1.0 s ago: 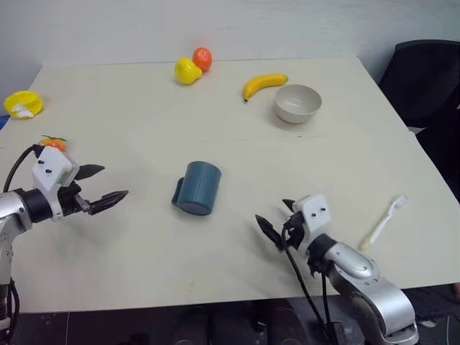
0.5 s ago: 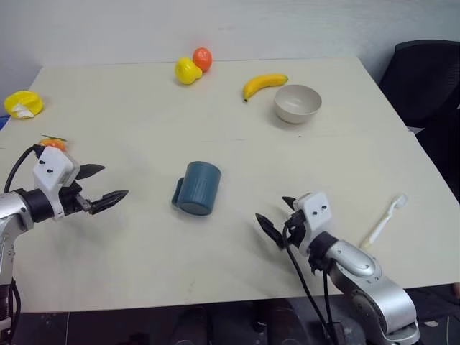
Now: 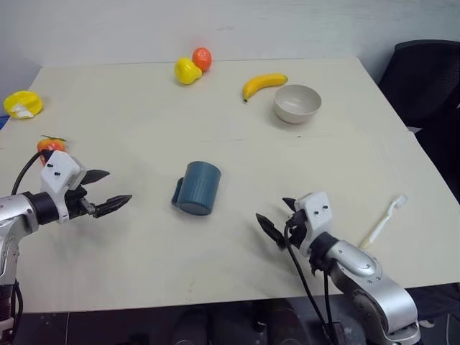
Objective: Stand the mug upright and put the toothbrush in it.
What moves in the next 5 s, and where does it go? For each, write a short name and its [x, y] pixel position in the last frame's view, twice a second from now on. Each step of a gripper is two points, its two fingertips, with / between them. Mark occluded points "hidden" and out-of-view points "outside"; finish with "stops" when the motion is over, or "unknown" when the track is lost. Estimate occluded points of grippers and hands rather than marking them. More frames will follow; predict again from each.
blue mug: [198, 188] [200, 188] [207, 185] [206, 193] [210, 183] [213, 179] [211, 188] [219, 188] [199, 191] [203, 191] [203, 191]
white toothbrush: [383, 222] [384, 224] [390, 229] [389, 229] [389, 229] [391, 229] [391, 229] [400, 236] [379, 223] [384, 225] [383, 225]
left gripper: [110, 173]/[132, 196] [151, 182]/[172, 194] [185, 179]/[192, 183] [194, 181]/[195, 186] [195, 160]/[197, 164] [188, 157]/[193, 161] [159, 165]/[187, 178] [177, 155]/[173, 200] [226, 169]/[208, 211] [224, 175]/[206, 222] [226, 177]/[209, 227]
right gripper: [256, 213]/[282, 198] [262, 237]/[278, 204] [271, 229]/[282, 187] [272, 222]/[286, 180] [274, 217]/[290, 178] [275, 213]/[293, 178] [280, 212]/[298, 180] [333, 239]/[359, 216] outside [368, 216]/[400, 224] [365, 213]/[385, 218]

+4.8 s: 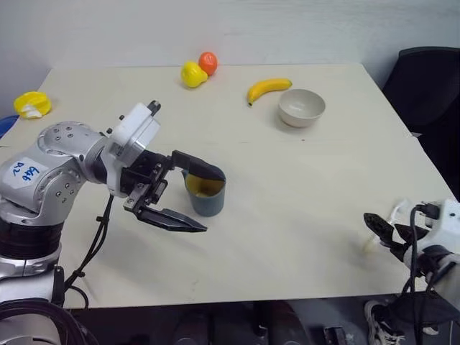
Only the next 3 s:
blue mug: [205, 190] [200, 191] [195, 191] [183, 193] [181, 194] [179, 195] [187, 194]
white toothbrush: [385, 226] [379, 224] [368, 203] [203, 112] [182, 126] [169, 162] [182, 169]
left gripper: [226, 180]/[208, 229] [226, 173]/[211, 224] [224, 170]/[213, 220] [109, 167]/[123, 195] [101, 170]/[117, 200] [97, 169]/[115, 201] [111, 168]/[126, 202]
right gripper: [364, 213]/[395, 224] [367, 211]/[372, 208] [360, 196]/[364, 193] [195, 103]/[203, 100] [174, 120]/[181, 117] [152, 135]/[163, 128] [221, 182]/[227, 148]

